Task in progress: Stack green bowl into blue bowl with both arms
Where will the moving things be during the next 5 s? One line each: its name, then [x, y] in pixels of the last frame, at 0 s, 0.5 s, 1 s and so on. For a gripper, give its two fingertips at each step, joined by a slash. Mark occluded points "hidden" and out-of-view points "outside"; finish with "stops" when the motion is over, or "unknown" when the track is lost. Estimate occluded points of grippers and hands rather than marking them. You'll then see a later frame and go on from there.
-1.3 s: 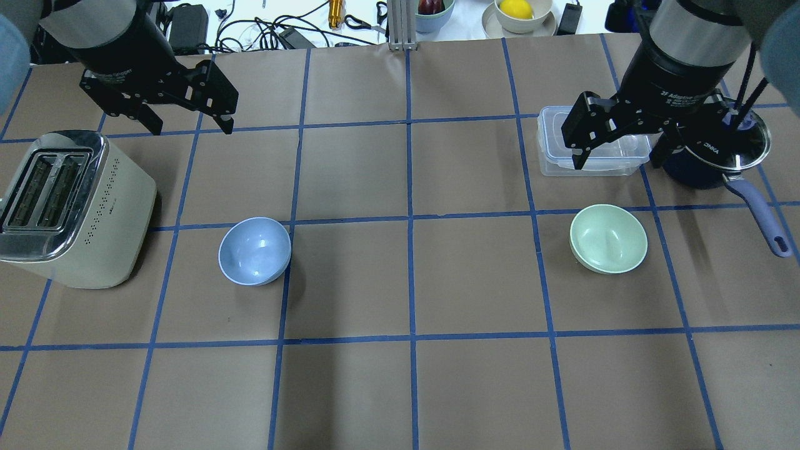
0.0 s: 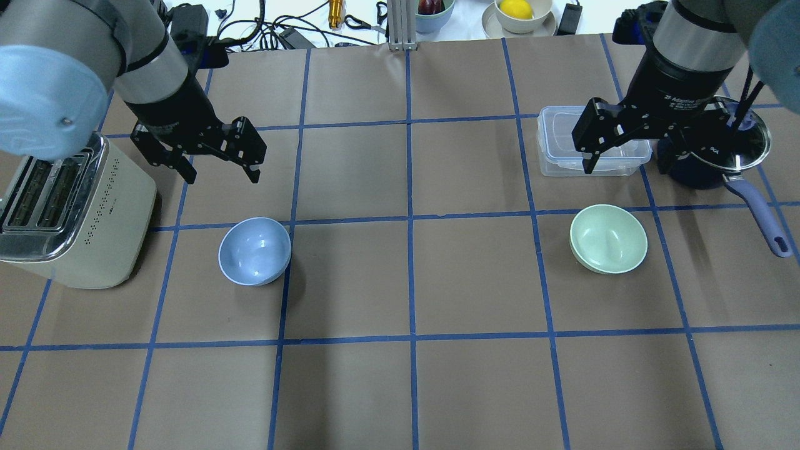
blue bowl: [255, 251] [255, 251] [255, 251] [255, 251] [262, 238] [307, 216] [371, 213] [396, 214] stops
green bowl: [609, 239] [609, 239] [609, 239] [609, 239] [609, 239] [605, 239] [619, 206] [628, 186] [581, 183] [517, 180] [453, 178]
robot's left gripper: [195, 176]/[254, 175] [237, 222]/[286, 221] [262, 248]/[308, 249] [270, 255]/[304, 257] [290, 244]/[292, 244] [354, 210]/[357, 209] [430, 207]/[432, 207] [425, 215]/[428, 215] [420, 203]/[444, 201] [321, 162]/[372, 162] [218, 138]/[275, 143]
robot's right gripper: [587, 169]/[655, 170] [637, 170]/[697, 176] [628, 205]/[678, 207] [613, 234]/[658, 233] [609, 242]/[651, 241] [625, 245]/[631, 245] [644, 212]/[647, 212] [655, 191]/[658, 191] [646, 186]/[649, 186] [588, 181]/[591, 181] [480, 189]/[483, 189]

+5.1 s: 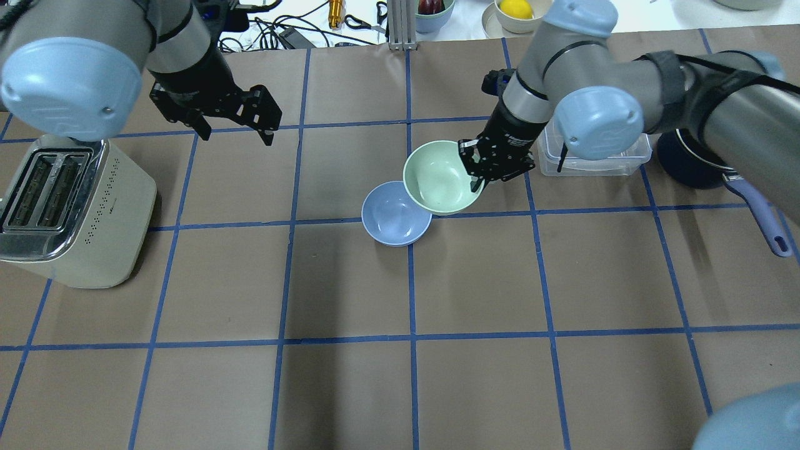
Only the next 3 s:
green bowl: [442, 177] [420, 190] [397, 202] [392, 207] stops
robot's left gripper: [208, 136]/[266, 141] [202, 134]/[263, 141] [198, 128]/[259, 135] [196, 129]/[258, 136] [192, 131]/[254, 137] [175, 142]/[239, 143] [169, 142]/[233, 142]
robot's right gripper: [468, 191]/[471, 192] [428, 204]/[431, 205] [421, 213]/[424, 213] [411, 199]/[435, 203] [447, 154]/[496, 164] [524, 149]/[586, 153] [551, 148]/[618, 148]

